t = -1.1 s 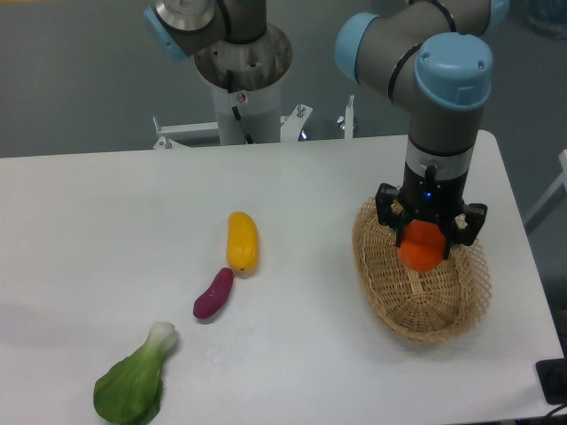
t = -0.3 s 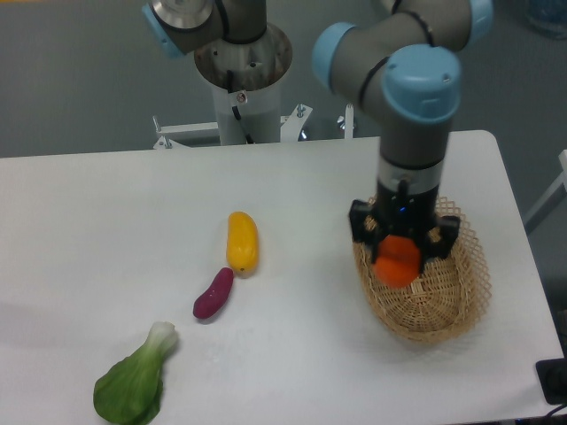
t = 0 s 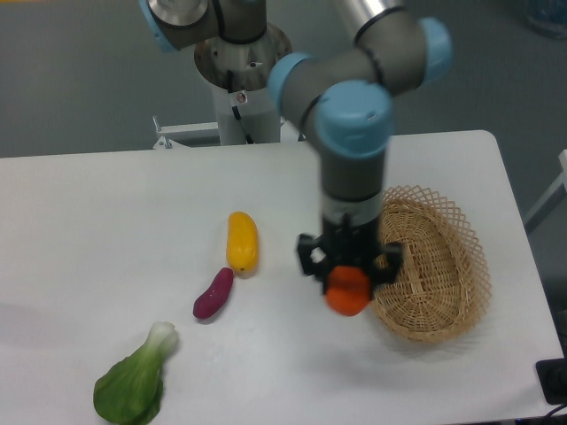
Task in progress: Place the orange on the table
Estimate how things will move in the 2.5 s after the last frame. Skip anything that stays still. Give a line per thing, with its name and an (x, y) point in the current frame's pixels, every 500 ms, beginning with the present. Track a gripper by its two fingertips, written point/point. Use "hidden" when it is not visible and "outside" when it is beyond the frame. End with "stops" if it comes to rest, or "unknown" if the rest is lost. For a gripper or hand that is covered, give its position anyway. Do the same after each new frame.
orange: (347, 291) (304, 321) (260, 350) (251, 359) stops
gripper: (370, 294)/(329, 290) (291, 341)/(253, 341) (270, 358)/(234, 357) (270, 359)/(234, 358) (282, 355)/(232, 354) (292, 356)/(240, 351)

